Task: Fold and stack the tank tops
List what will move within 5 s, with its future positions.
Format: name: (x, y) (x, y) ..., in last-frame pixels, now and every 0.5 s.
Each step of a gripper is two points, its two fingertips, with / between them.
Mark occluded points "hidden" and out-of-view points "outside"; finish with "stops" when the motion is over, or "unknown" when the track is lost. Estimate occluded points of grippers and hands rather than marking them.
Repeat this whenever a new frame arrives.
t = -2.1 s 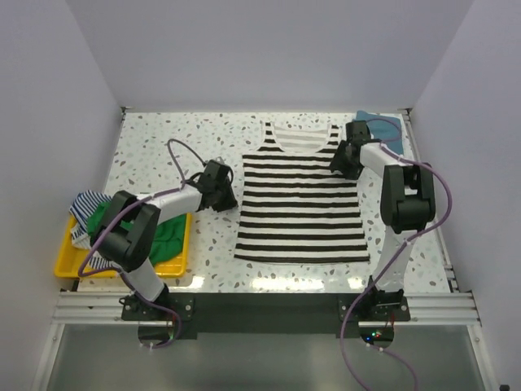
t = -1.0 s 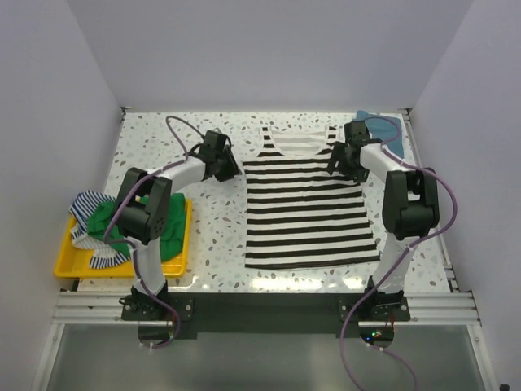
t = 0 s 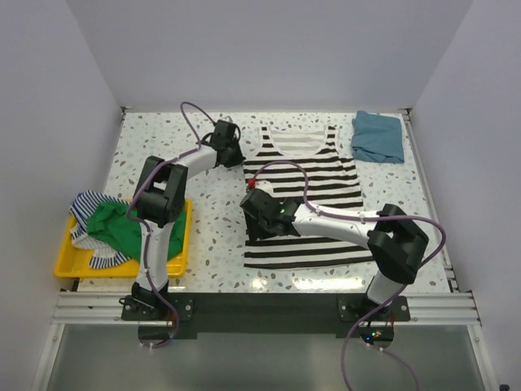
black-and-white striped tank top: (305, 202) (300, 200) (294, 199) (286, 199) (281, 200) (288, 200) (294, 203) stops
robot's left gripper: (242, 162)/(242, 162) (229, 161)/(229, 161) (229, 161)/(229, 161) (226, 160)/(226, 160) (218, 162)/(218, 162) (232, 150)/(232, 150) (259, 155)/(259, 155) (267, 155)/(267, 155) (271, 157)/(271, 157) (274, 159)/(279, 158) (257, 155)/(262, 153)
robot's right gripper: (251, 235)/(265, 232) (232, 261)/(241, 257) (230, 262)/(236, 259) (233, 262)/(233, 262) (229, 257)/(229, 257) (256, 252)/(256, 252) (276, 263)/(276, 263) (281, 265)/(281, 265) (287, 268)/(287, 268) (288, 268)/(289, 268) (280, 252)/(291, 252)

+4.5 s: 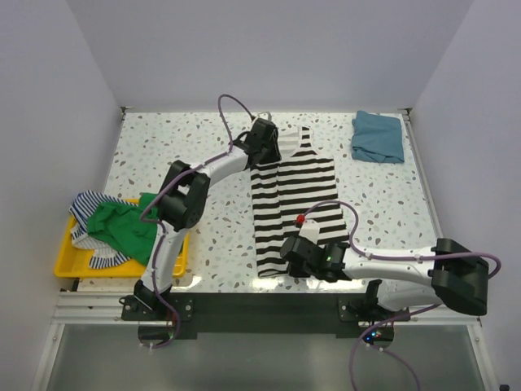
black-and-white striped tank top: (296, 204) (295, 204) (294, 203) (287, 202) (283, 204) (280, 205) stops
robot's left gripper: (274, 159)/(280, 158) (256, 154)/(260, 153) (253, 167)/(255, 167) (243, 154)/(245, 153) (233, 126)/(243, 123) (290, 192)/(297, 193) (310, 241)/(318, 245) (318, 256)/(326, 261) (321, 266)/(328, 272) (319, 265)/(319, 265) (315, 259)/(315, 259)
robot's right gripper: (288, 268)/(290, 268) (276, 250)/(287, 249) (271, 260)/(279, 258) (237, 259)/(251, 254) (254, 196)/(272, 196) (324, 164)/(332, 167) (325, 163)/(333, 165) (329, 168)/(334, 169) (328, 167)/(333, 168) (325, 165)/(335, 168) (329, 169)/(335, 171)

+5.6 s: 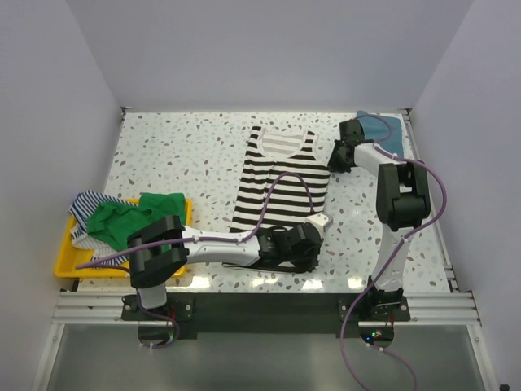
black-and-white striped tank top: (279, 204) (281, 202) (274, 201) (270, 202) (268, 203) (267, 203) (267, 203) (269, 198) (275, 184) (278, 175) (278, 175)
robot's left gripper: (316, 263)/(316, 263) (305, 256)/(305, 256) (284, 254)/(284, 254) (269, 256)/(269, 256) (262, 259)/(262, 259) (254, 260)/(260, 261) (239, 225)/(246, 224) (232, 226)/(238, 225) (235, 213)/(242, 212) (229, 210)/(244, 207) (231, 223)/(245, 221)
robot's right gripper: (331, 170)/(331, 170) (332, 169)/(332, 169) (308, 155)/(308, 155) (289, 156)/(289, 156) (281, 155)/(281, 155) (276, 159)/(281, 159) (272, 164)/(286, 165) (269, 162)/(282, 161) (273, 141)/(290, 141) (276, 133)/(299, 133) (295, 200)/(317, 203)

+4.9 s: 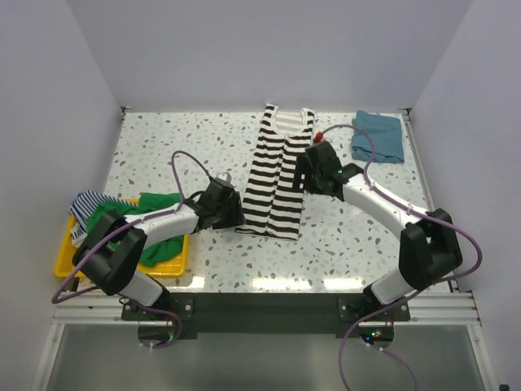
black-and-white striped tank top: (278, 175) (278, 175) (278, 175) (279, 175) (278, 177) (277, 192) (276, 195) (277, 184) (278, 177) (278, 174) (278, 170)
robot's left gripper: (230, 223)/(245, 221) (233, 226)/(243, 223) (236, 227)/(243, 225) (238, 228)/(239, 228) (242, 231)/(242, 231) (241, 256)/(241, 256) (244, 243)/(244, 243) (249, 203)/(249, 203) (257, 174)/(257, 174) (255, 161)/(255, 161) (252, 158)/(259, 156)
robot's right gripper: (295, 186)/(317, 189) (294, 237)/(312, 240) (293, 234)/(309, 240) (293, 232)/(304, 237) (296, 236)/(297, 236) (303, 257)/(303, 257) (301, 245)/(301, 245) (303, 212)/(303, 212) (304, 180)/(304, 180) (304, 168)/(304, 168) (298, 161)/(308, 164)

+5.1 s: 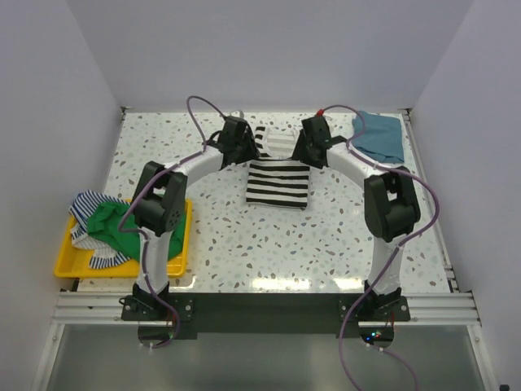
black-and-white striped tank top: (278, 169) (277, 170) (276, 172) (272, 181) (269, 199) (268, 203) (268, 203) (268, 203) (268, 203) (269, 211) (269, 212)
robot's left gripper: (250, 157)/(259, 154) (251, 164)/(253, 164) (253, 202)/(253, 202) (249, 218)/(249, 218) (234, 242)/(240, 241) (225, 250)/(237, 247) (231, 253)/(239, 248) (234, 250)/(241, 245) (238, 248)/(242, 244) (243, 246)/(243, 246) (232, 262)/(232, 262)
robot's right gripper: (297, 158)/(310, 163) (288, 173)/(299, 175) (290, 201)/(300, 203) (288, 216)/(298, 217) (288, 237)/(304, 239) (299, 250)/(316, 252) (298, 245)/(311, 250) (296, 241)/(304, 245) (294, 240)/(300, 243) (300, 244)/(300, 244) (296, 262)/(296, 262)

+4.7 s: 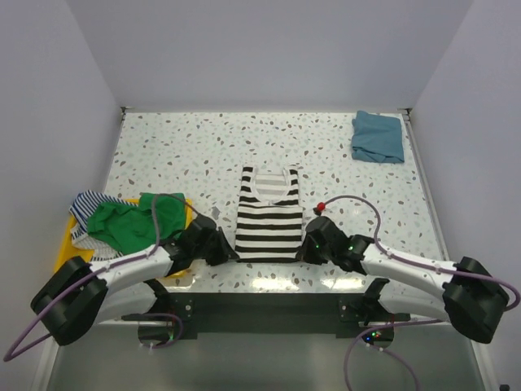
black-and-white striped tank top: (269, 216) (269, 208) (269, 200) (270, 187) (271, 183) (272, 179) (274, 182) (284, 175) stops
robot's left gripper: (237, 257)/(237, 257) (233, 252)/(233, 252) (240, 206)/(240, 206) (247, 153)/(250, 151) (239, 136)/(246, 131) (244, 170)/(247, 169) (246, 188)/(248, 187) (266, 207)/(271, 206) (253, 161)/(257, 160) (250, 178)/(253, 177) (256, 180)/(258, 180)
robot's right gripper: (297, 256)/(297, 256) (294, 249)/(294, 249) (302, 214)/(302, 214) (299, 161)/(302, 162) (302, 159)/(313, 163) (296, 174)/(301, 175) (292, 169)/(299, 170) (283, 141)/(302, 142) (298, 161)/(318, 168) (292, 169)/(308, 180) (296, 169)/(300, 172)

